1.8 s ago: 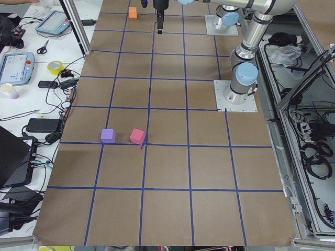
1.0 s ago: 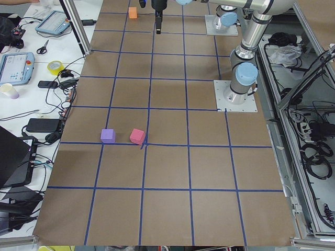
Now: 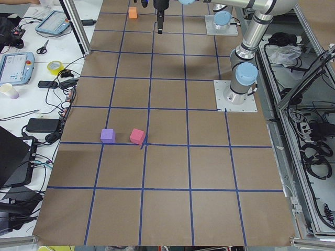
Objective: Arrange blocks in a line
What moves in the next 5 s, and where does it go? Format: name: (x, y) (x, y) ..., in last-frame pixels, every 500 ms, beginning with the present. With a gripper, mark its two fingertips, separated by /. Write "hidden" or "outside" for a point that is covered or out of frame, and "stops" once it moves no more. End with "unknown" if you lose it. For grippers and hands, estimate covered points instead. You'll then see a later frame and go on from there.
orange block: (133, 13) (133, 13) (133, 13) (132, 13) (131, 15) (129, 22) (130, 32) (135, 43) (138, 50) (138, 53) (138, 55)
robot's right gripper: (135, 4)/outside (134, 11)/(136, 5) (133, 15)/(135, 10) (134, 17)/(134, 13) (131, 15)/(131, 11) (129, 24)/(129, 20) (131, 39)/(132, 35) (137, 50)/(139, 46) (140, 55)/(141, 50) (140, 59)/(141, 54) (136, 51)/(138, 44)

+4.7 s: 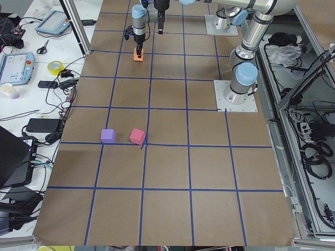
orange block: (138, 54) (138, 55) (138, 56) (138, 56) (138, 56) (138, 56) (138, 56) (138, 56) (138, 56) (129, 66) (123, 79)
robot's left gripper: (161, 35)/(161, 24) (162, 35)/(162, 24) (152, 41)/(153, 31) (136, 54)/(138, 45) (127, 58)/(129, 49) (131, 56)/(131, 47) (135, 59)/(135, 51) (136, 61)/(137, 52) (136, 59)/(136, 54) (128, 64)/(128, 60) (119, 80)/(119, 75)
robot's right gripper: (139, 58)/(140, 53) (133, 45)/(136, 38) (134, 12)/(136, 7) outside outside outside stops

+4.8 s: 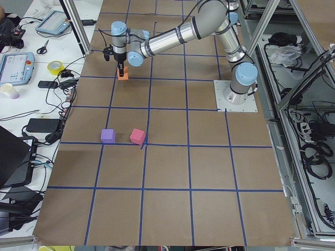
orange block: (123, 73) (122, 90) (122, 107) (121, 124) (121, 127) (121, 130) (123, 134) (124, 136) stops
robot's left gripper: (121, 76)/(121, 71) (116, 94)/(116, 88) (120, 119)/(120, 112) (118, 129)/(119, 122) (118, 132)/(119, 125) (118, 134)/(119, 127) (120, 138)/(121, 131) (122, 140)/(122, 133) (122, 140)/(123, 133) (122, 141)/(123, 132) (122, 134)/(123, 120)

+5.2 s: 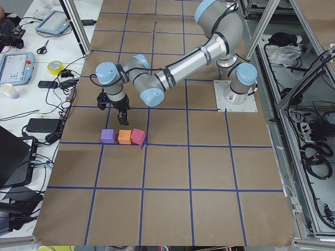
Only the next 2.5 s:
robot's left gripper: (127, 125)/(128, 111) (143, 89)/(144, 75) (154, 55)/(153, 44) (151, 39)/(150, 29) (152, 38)/(152, 28) (154, 36)/(153, 25)

